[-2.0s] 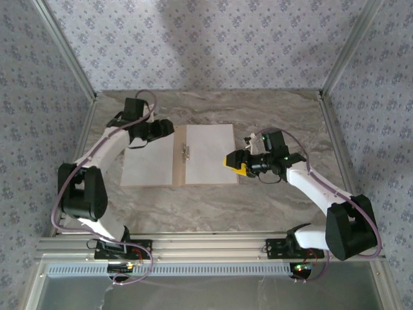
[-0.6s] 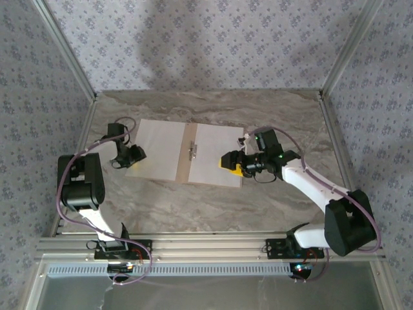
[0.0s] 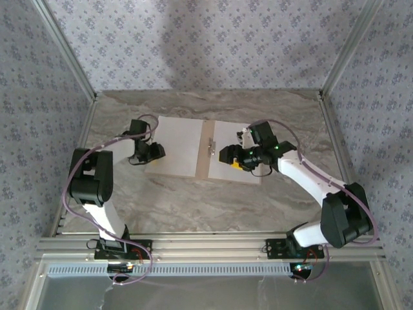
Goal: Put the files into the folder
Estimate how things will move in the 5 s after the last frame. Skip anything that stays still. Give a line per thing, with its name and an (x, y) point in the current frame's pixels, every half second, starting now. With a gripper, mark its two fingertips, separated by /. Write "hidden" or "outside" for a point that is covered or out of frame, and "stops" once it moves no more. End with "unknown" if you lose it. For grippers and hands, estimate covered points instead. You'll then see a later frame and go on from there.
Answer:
brown folder with papers: (205, 150) (217, 148) stops
robot's left gripper: (156, 158)/(163, 155) (169, 159)/(176, 157) stops
robot's right gripper: (219, 160)/(230, 165) (218, 145)/(231, 148) (219, 142)/(230, 144) (220, 140)/(228, 141) (220, 142)/(226, 142) stops

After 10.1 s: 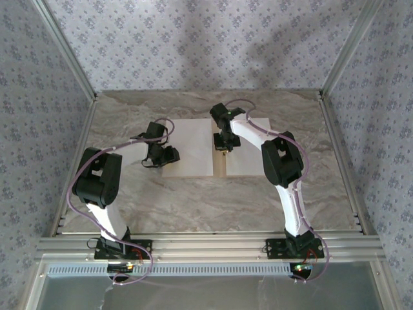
robot's left gripper: (171, 162)/(177, 160) (171, 162)/(177, 160) (171, 162)/(177, 160) (171, 162)/(177, 160) (171, 162)/(177, 160) (170, 164)/(176, 161) (165, 160)/(173, 158) (161, 154)/(172, 149) (154, 168)/(168, 160) (153, 175)/(167, 166) (157, 177)/(167, 170)
robot's right gripper: (225, 150)/(226, 150) (225, 151)/(226, 151) (225, 152)/(225, 152) (225, 152)/(225, 152) (224, 152)/(225, 152) (224, 153)/(230, 153) (223, 142)/(230, 142) (222, 155)/(227, 155) (212, 161)/(218, 161) (210, 166)/(215, 166) (211, 169)/(215, 169)

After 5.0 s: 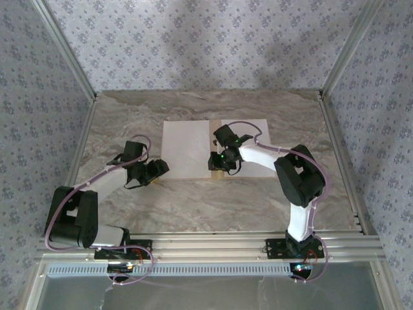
brown folder with papers: (217, 150) (217, 150) (217, 149) (217, 149) (217, 149) (213, 148) (195, 141) (190, 138) (198, 139) (207, 139) (207, 139)
robot's left gripper: (157, 177)/(167, 170) (158, 179)/(167, 173) (160, 178)/(167, 173) (162, 174)/(167, 170) (165, 168)/(167, 165) (163, 163)/(163, 163) (150, 154)/(150, 154) (148, 148)/(148, 148) (161, 146)/(161, 146) (179, 146)/(179, 146) (191, 149)/(194, 149)
robot's right gripper: (211, 169)/(215, 169) (211, 171)/(215, 171) (211, 170)/(215, 171) (211, 170)/(214, 171) (210, 170)/(213, 170) (206, 166)/(215, 167) (204, 146)/(215, 148) (223, 146)/(233, 150) (239, 147)/(248, 153) (248, 149)/(256, 156) (251, 151)/(259, 159)

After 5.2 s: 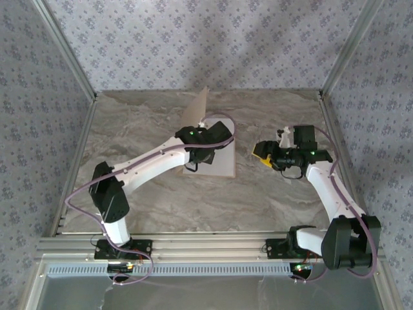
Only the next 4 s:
robot's left gripper: (196, 149)/(200, 150) (210, 153)/(214, 154) (221, 158)/(229, 161) (229, 160)/(242, 164) (231, 152)/(249, 158) (176, 126)/(200, 128) (110, 157)/(133, 151) (106, 159)/(128, 153) (113, 153)/(135, 149)
robot's right gripper: (252, 152)/(260, 159) (255, 153)/(263, 161) (259, 152)/(266, 160) (262, 152)/(269, 160) (264, 147)/(273, 155) (274, 141)/(290, 151) (282, 147)/(303, 155) (278, 146)/(300, 149) (275, 147)/(297, 148)

